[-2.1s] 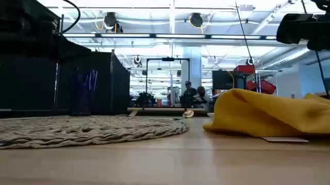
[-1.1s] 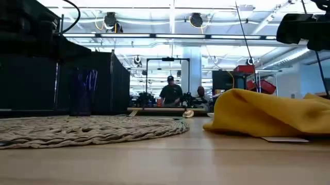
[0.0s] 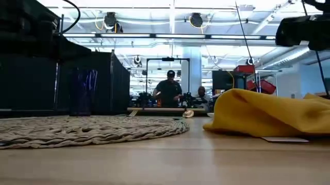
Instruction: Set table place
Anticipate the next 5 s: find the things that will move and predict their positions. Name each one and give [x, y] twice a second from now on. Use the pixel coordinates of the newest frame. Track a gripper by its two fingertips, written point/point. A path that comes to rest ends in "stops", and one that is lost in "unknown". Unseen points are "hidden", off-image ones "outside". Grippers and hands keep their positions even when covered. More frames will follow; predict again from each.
round woven placemat: [82, 131] [82, 131] [82, 131] [82, 131] [82, 131] [82, 131] [84, 131] [85, 131] [87, 132] [111, 140] [147, 149]
yellow cloth napkin: [272, 115] [272, 115] [272, 115] [272, 115] [272, 115] [272, 115] [272, 115] [272, 115] [272, 115] [279, 113] [298, 109]
left gripper: [91, 51]/[91, 51] [90, 38]/[90, 39] [89, 18]/[88, 20] [92, 12]/[91, 14] [100, 23]/[99, 25] [99, 19]/[98, 21] [98, 17]/[97, 19] stops
right gripper: [278, 34]/[277, 36] [281, 10]/[282, 12] [264, 2]/[265, 4] [239, 12]/[240, 16] [205, 27]/[207, 34] [161, 55]/[166, 62] [154, 78]/[159, 83] [158, 99]/[161, 102] [161, 121]/[163, 120] [197, 125]/[199, 124] [231, 128]/[234, 127]

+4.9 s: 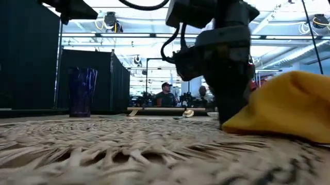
round woven placemat: [144, 148] [157, 151] [154, 151] stops
yellow cloth napkin: [295, 109] [311, 108] [305, 108] stops
left gripper: [98, 15]/[97, 16] [98, 14]/[97, 16] [98, 15]/[97, 16] [97, 17]/[96, 19] [100, 24]/[99, 26] [112, 36]/[111, 37] [114, 33]/[113, 34] [115, 33]/[114, 34] [116, 35]/[115, 37] [120, 45]/[119, 47] [122, 44]/[121, 46]
right gripper: [225, 128]/[228, 127] [256, 128]/[259, 127] [218, 88]/[221, 87] [228, 69]/[231, 69] [245, 43]/[250, 48] [254, 75]/[261, 77] [261, 101]/[270, 99] [261, 112]/[272, 110] [258, 114]/[271, 113] [254, 114]/[268, 114] [254, 114]/[266, 113]

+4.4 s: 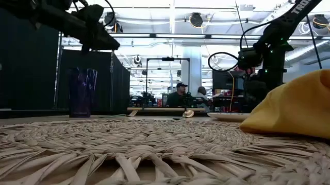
blue and yellow patterned plate: [241, 117] [240, 117] [238, 117] [239, 110] [237, 112] [235, 117] stops
left gripper: [120, 45]/[119, 47] [122, 45]/[121, 46] [124, 44]/[123, 45] [125, 44]/[124, 45] [125, 44]/[124, 45] [125, 44]/[124, 45] [134, 42]/[133, 44] [169, 58]/[168, 59] [204, 73]/[203, 75] [214, 96]/[212, 97] [216, 112]/[213, 113]
right gripper: [254, 115]/[268, 114] [254, 114]/[266, 113] [254, 113]/[265, 113] [255, 113]/[265, 114] [254, 112]/[264, 113] [253, 111]/[262, 111] [253, 103]/[261, 102] [254, 86]/[259, 85] [255, 69]/[258, 68] [249, 74]/[254, 72] [242, 80]/[248, 78]

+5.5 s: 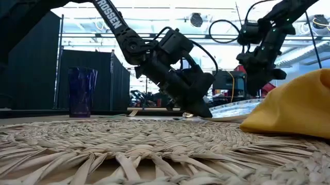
blue and yellow patterned plate: [234, 110] [233, 109] [232, 106] [230, 104] [236, 101] [237, 75] [225, 48] [204, 28] [153, 47] [135, 89] [139, 100]
left gripper: [212, 116]/[210, 117] [212, 117]/[211, 118] [213, 118]/[211, 119] [213, 118]/[212, 119] [222, 61]/[221, 63] [197, 24]/[195, 26] [162, 12]/[160, 15] [132, 3]/[131, 5] [127, 3]/[126, 5] stops
right gripper: [249, 96]/[256, 92] [244, 95]/[255, 96] [240, 96]/[250, 97] [237, 96]/[244, 97] [243, 91]/[249, 92] [244, 63]/[249, 66] [239, 41]/[246, 48] [227, 25]/[237, 36] [194, 41]/[203, 51] [174, 69]/[187, 77] [175, 74]/[191, 87]

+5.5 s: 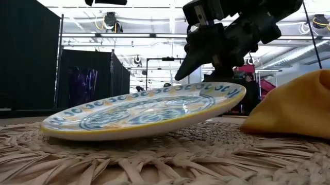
yellow cloth napkin: [305, 108] [305, 108] [305, 108] [305, 108] [305, 108] [305, 108] [305, 108] [305, 108] [294, 109] [283, 109] [283, 109]
blue and yellow patterned plate: [144, 112] [140, 114] [142, 123] stops
left gripper: [127, 2]/[126, 4] [127, 2]/[126, 4] [127, 2]/[126, 4] outside outside outside outside outside outside outside [138, 0]/[137, 0]
right gripper: [176, 79]/[194, 97] [171, 81]/[188, 101] [173, 92]/[185, 107] [234, 73]/[242, 81] [295, 54]/[299, 54] [313, 69]/[316, 67] [320, 92]/[322, 90] [327, 115]/[328, 114] [292, 115]/[295, 114] [254, 105]/[258, 104] [245, 85]/[250, 84]

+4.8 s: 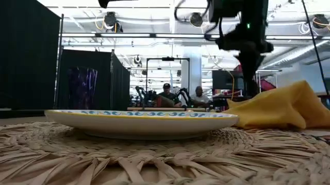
yellow cloth napkin: [283, 109] [283, 109] [283, 109] [282, 109] [280, 109] [269, 105] [264, 100] [269, 100] [262, 109] stops
right gripper: [247, 85]/[250, 84] [242, 84]/[249, 85] [239, 99]/[251, 98] [242, 103]/[250, 102] [244, 103]/[247, 102] [242, 83]/[245, 82] [269, 61]/[271, 60] [274, 49]/[278, 48] [266, 56]/[273, 58] [301, 52]/[309, 55] outside

